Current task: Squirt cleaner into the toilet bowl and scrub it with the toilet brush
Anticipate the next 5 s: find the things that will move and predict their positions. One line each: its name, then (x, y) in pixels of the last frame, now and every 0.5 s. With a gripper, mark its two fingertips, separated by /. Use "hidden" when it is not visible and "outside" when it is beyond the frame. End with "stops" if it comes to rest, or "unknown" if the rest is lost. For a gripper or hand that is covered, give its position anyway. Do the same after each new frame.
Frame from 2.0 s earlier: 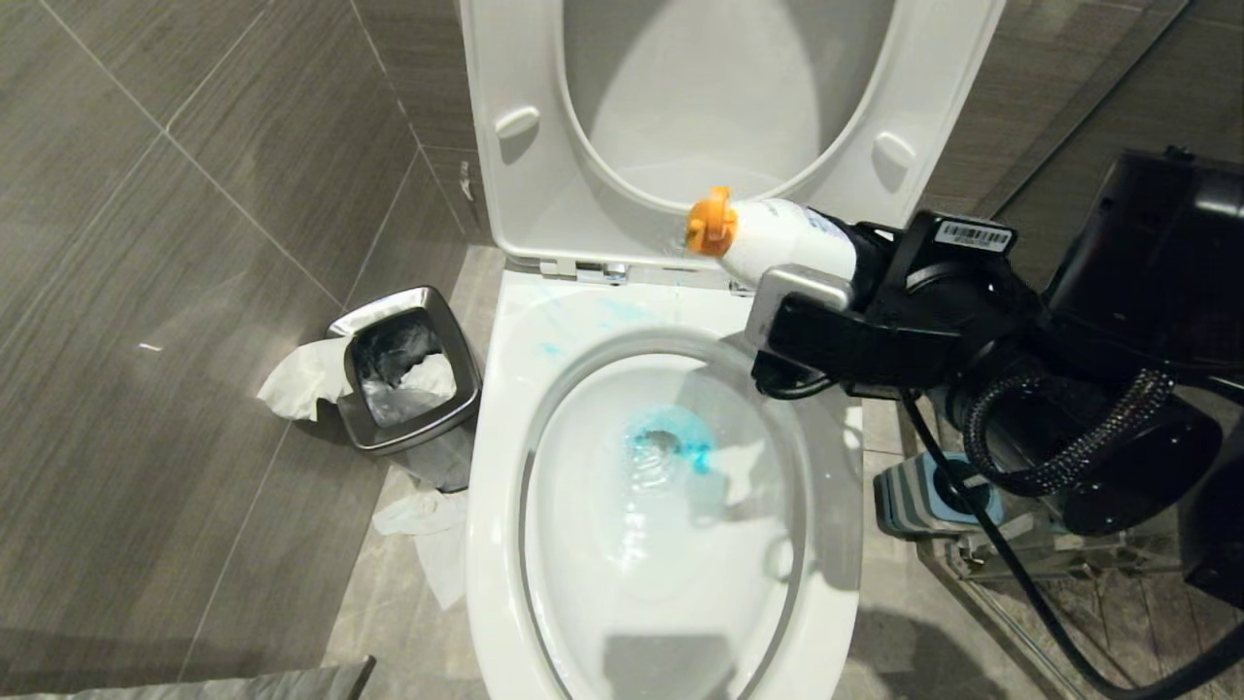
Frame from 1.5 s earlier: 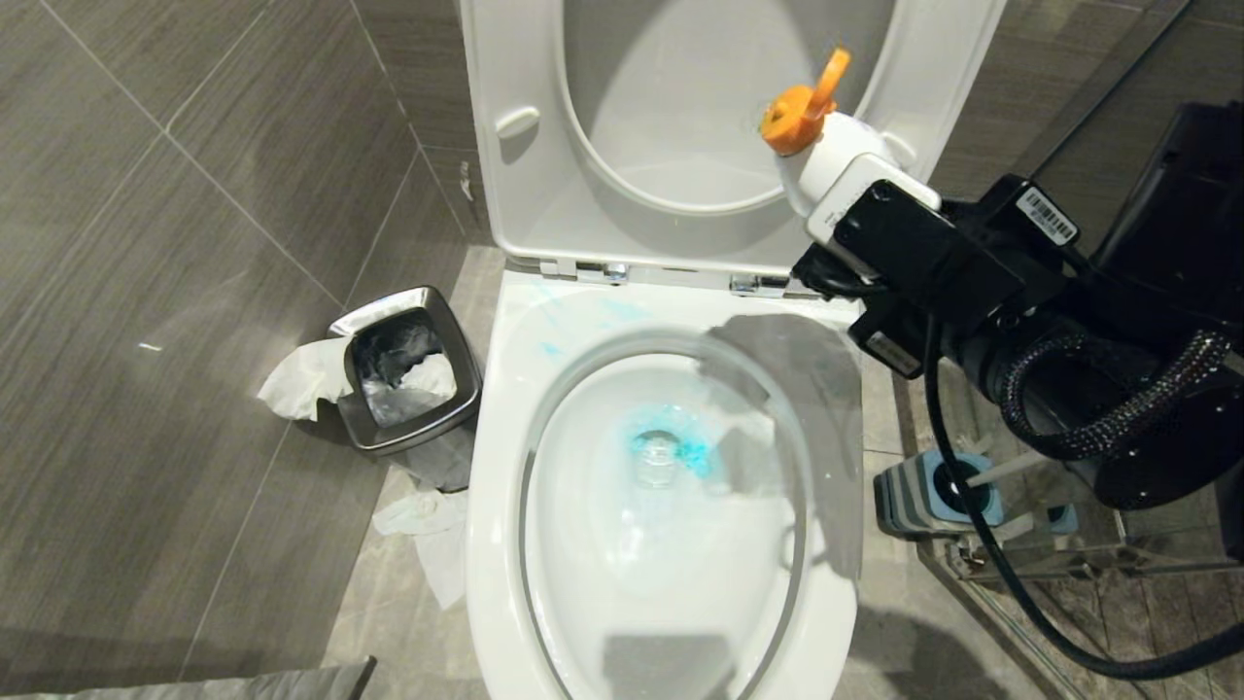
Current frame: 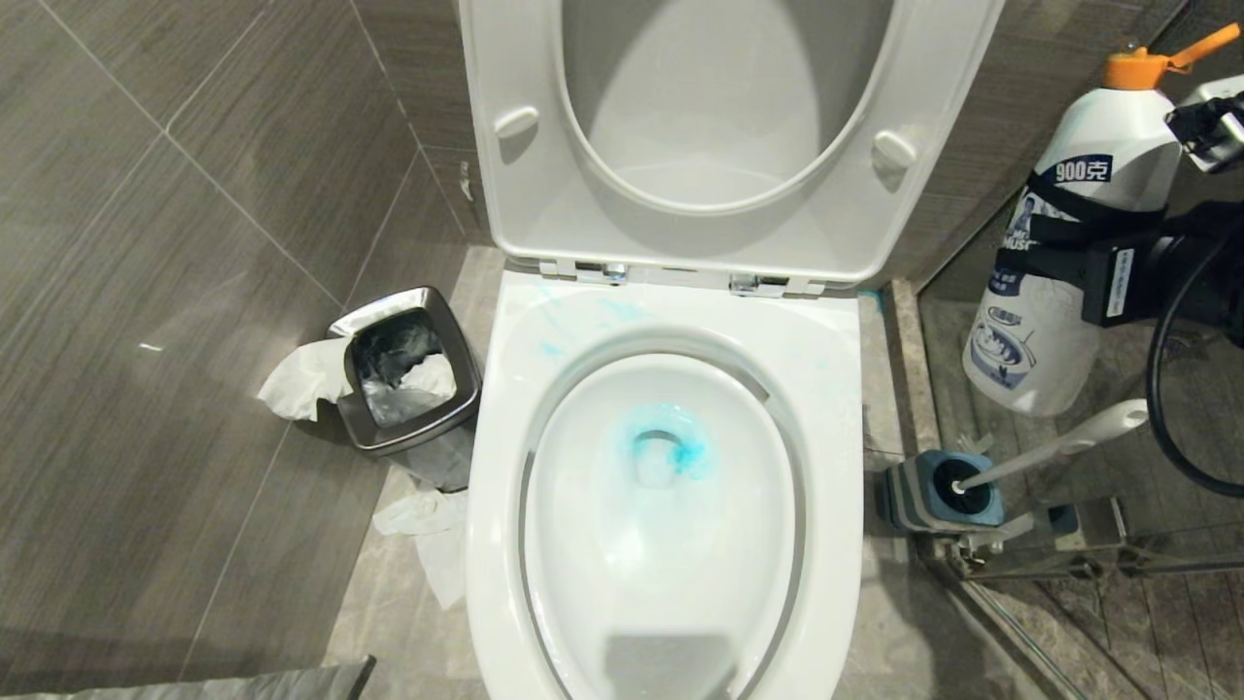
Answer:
white cleaner bottle with orange cap: (1071, 241) (1049, 228) (995, 230) (926, 264) (907, 279) (900, 288) (906, 296) hidden hidden hidden hidden
toilet brush with white handle: (1017, 461) (1017, 461) (1017, 461) (1017, 461) (1017, 460) (1023, 458) (1054, 447) (1089, 438) (1115, 432) (1132, 428) (1147, 422)
robot's right gripper: (1034, 247)/(1090, 235) (1035, 230)/(1088, 223) (974, 230)/(1019, 228) (903, 263)/(942, 259) (880, 273)/(915, 270) (873, 286)/(908, 283) (871, 277)/(905, 274) (876, 262)/(911, 257) (878, 245)/(912, 240) (877, 227)/(912, 222) (876, 224)/(911, 219)

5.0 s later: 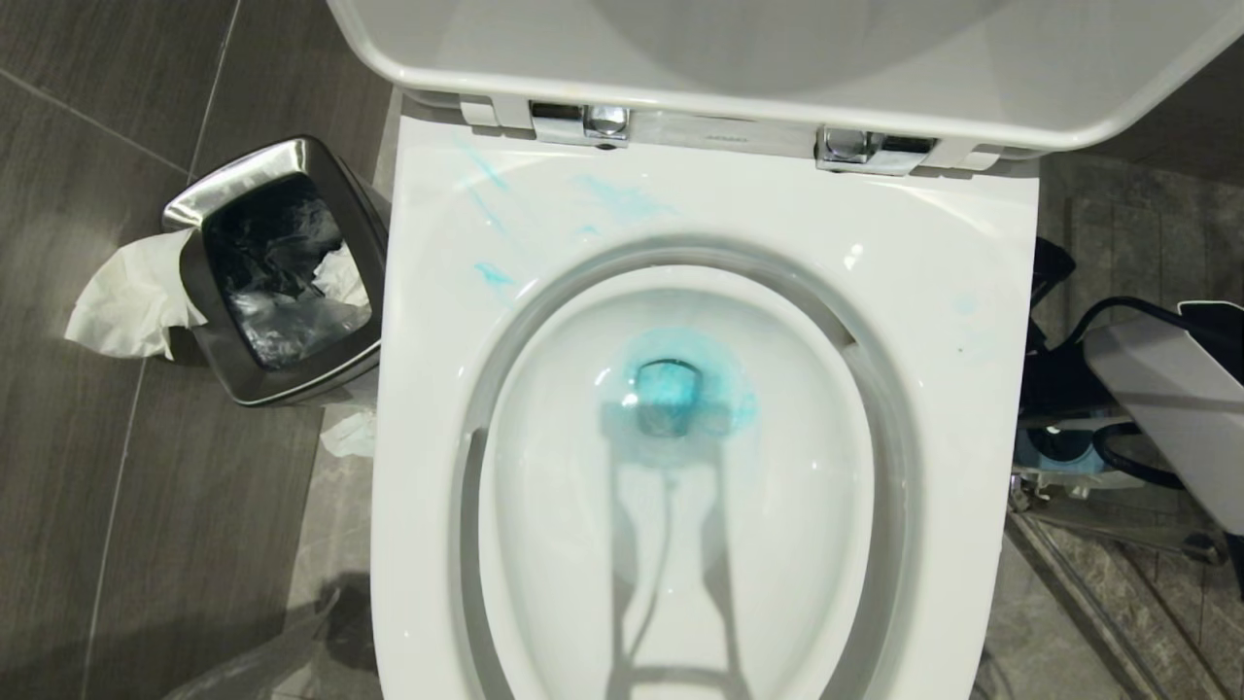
robot's right gripper: (876, 224)/(911, 219) (878, 225)/(913, 219) (877, 226)/(922, 220) (867, 230)/(934, 220) (871, 274)/(946, 262) (916, 286)/(986, 275) (986, 304)/(988, 304) (1021, 296)/(1023, 296) (1092, 273)/(1094, 273) (1170, 246)/(1173, 246) (1232, 337)/(1235, 337)

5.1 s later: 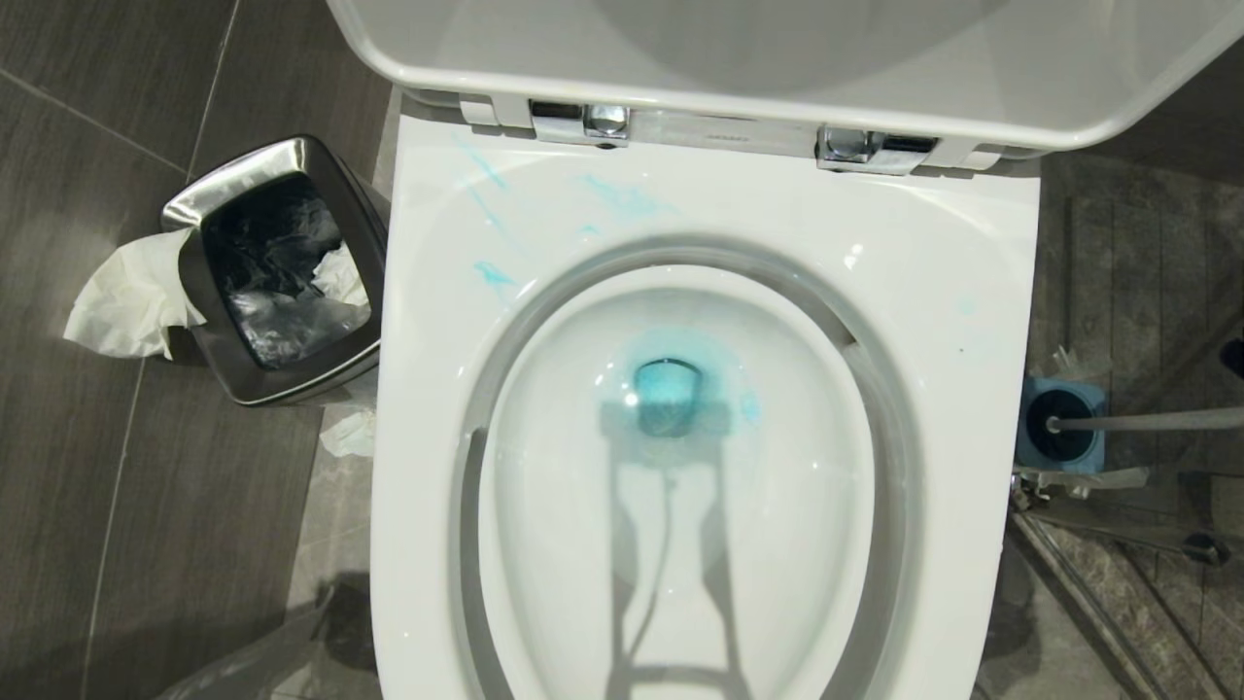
robot's right gripper: (1235, 355)/(1237, 355) (1241, 547)/(1242, 546) (1219, 539)/(1227, 539) (1153, 528)/(1242, 534) (1146, 474)/outside (1123, 461)/outside (1118, 456)/(1241, 458) (1157, 442)/outside (1150, 418)/outside (1141, 400)/outside (1155, 385)/(1226, 384)

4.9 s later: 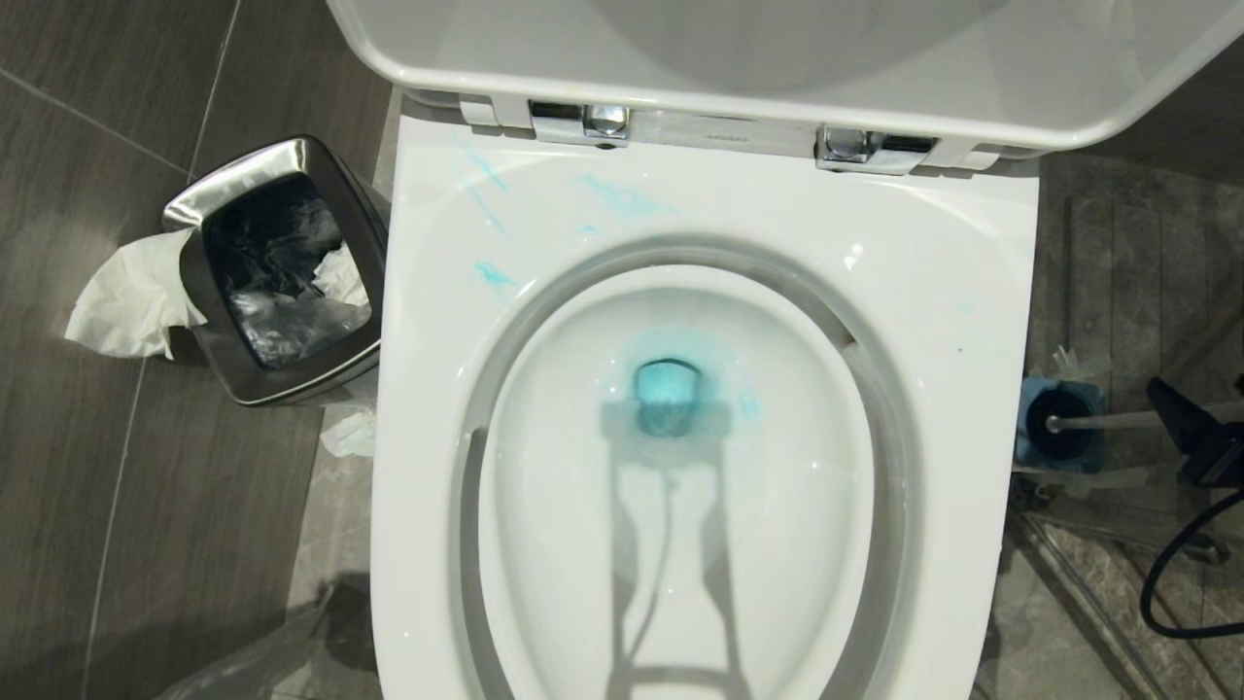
toilet brush with white handle: (1147, 418) (1150, 410) (1154, 401) (1161, 392) (1189, 374) (1212, 356) (1222, 310) (1227, 231) (1231, 207) (1233, 238) (1231, 291)
robot's right gripper: (1154, 390)/(1242, 391) (1177, 378)/(1196, 377) (1178, 387)/(1196, 385) (1210, 363)/(1230, 361) outside outside outside outside stops

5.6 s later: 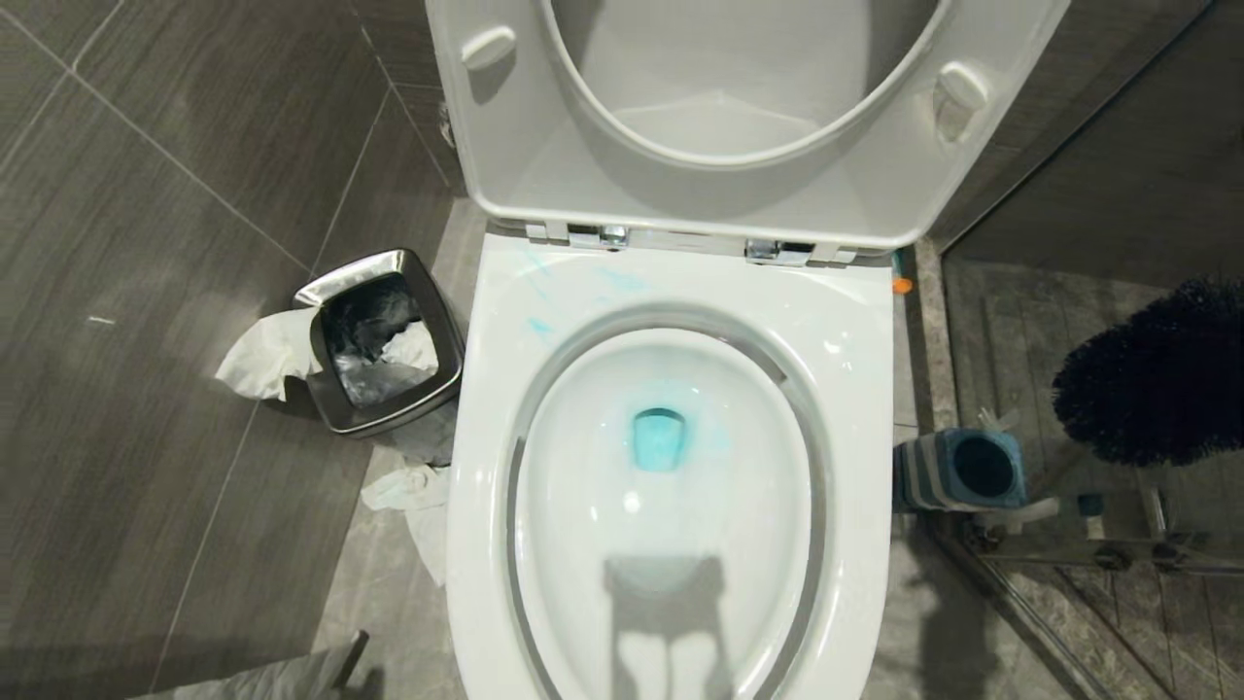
white cleaner bottle with orange cap: (859, 331) (840, 355) (820, 379) (820, 379) (820, 379) (820, 379) hidden (820, 379) (820, 379) (820, 379) hidden
toilet brush with white handle: (1228, 354) (1227, 376) (1225, 399) (1116, 310) (989, 250) (816, 267) (702, 349) (671, 393) (672, 396) (673, 398) (707, 288)
robot's right gripper: outside outside outside outside (1054, 97)/(1072, 99) (802, 181)/(820, 182) (697, 311)/(712, 311) (653, 351)/(666, 351) (671, 350)/(683, 350) (668, 369)/(679, 368) (692, 270)/(707, 268)

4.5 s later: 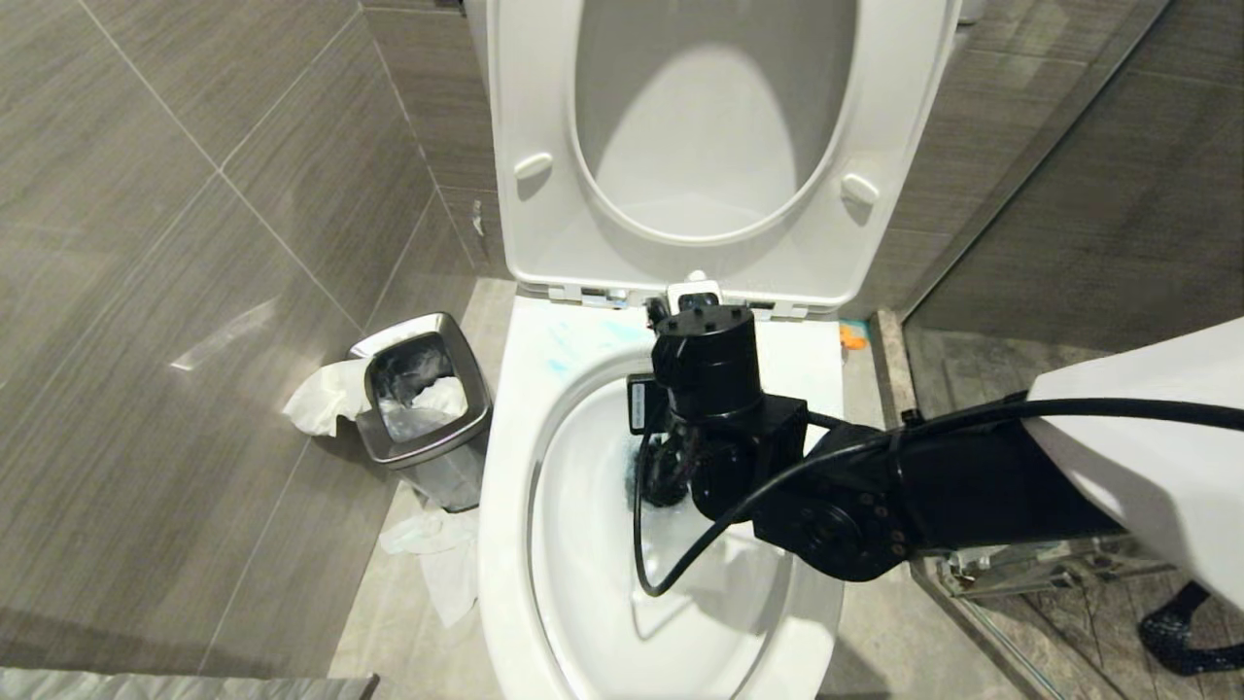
white cleaner bottle with orange cap: (820, 379) hidden hidden (820, 379) (820, 379) hidden hidden hidden hidden hidden (805, 422)
toilet brush with white handle: (673, 399) (707, 288) (707, 297) (678, 392) (680, 404) (726, 382) (759, 371) (752, 370) (740, 374) (722, 376) (694, 373)
robot's right gripper: (669, 366)/(680, 365) (694, 265)/(709, 264) (692, 279)/(706, 278) (669, 364)/(682, 364) (661, 393)/(673, 392) (724, 361)/(738, 360) (748, 345)/(763, 345) (737, 342)/(751, 342) (726, 338)/(740, 338) (714, 345)/(726, 345) (682, 340)/(693, 339)

